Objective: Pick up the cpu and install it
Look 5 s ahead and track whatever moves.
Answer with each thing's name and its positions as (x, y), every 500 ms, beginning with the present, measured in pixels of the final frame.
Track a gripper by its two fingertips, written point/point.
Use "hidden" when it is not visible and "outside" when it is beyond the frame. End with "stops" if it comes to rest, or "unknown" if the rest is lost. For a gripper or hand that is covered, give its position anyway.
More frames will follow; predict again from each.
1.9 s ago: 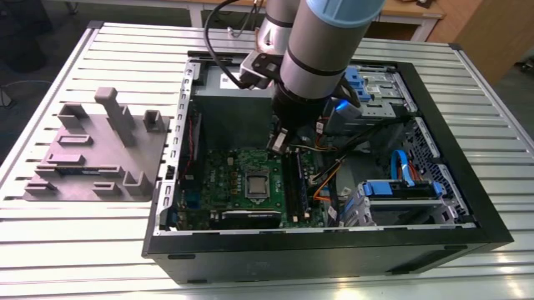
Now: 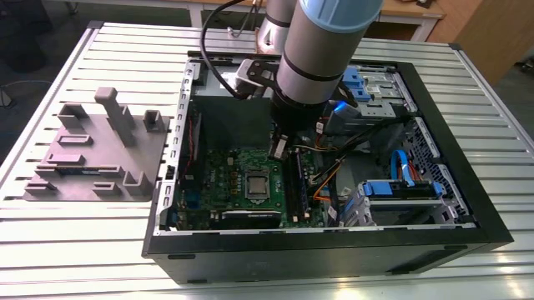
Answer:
gripper: (278, 159)/(278, 159) (278, 160)/(278, 160) (278, 161)/(278, 161) (277, 162)/(277, 162) (275, 163)/(275, 163) (275, 164)/(275, 164) (277, 165)/(277, 165) (280, 166)/(280, 166) (280, 169)/(280, 169) (280, 171)/(280, 171) (279, 174)/(279, 174)

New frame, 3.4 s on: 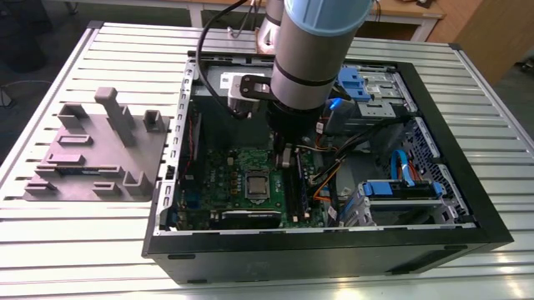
gripper: (280, 166)/(280, 166) (280, 168)/(280, 168) (280, 171)/(280, 171) (279, 174)/(279, 174) (279, 177)/(279, 177) (279, 180)/(279, 181) (279, 184)/(279, 184) (279, 187)/(279, 187) (278, 189)/(278, 189) (278, 192)/(278, 192) (278, 193)/(278, 194)

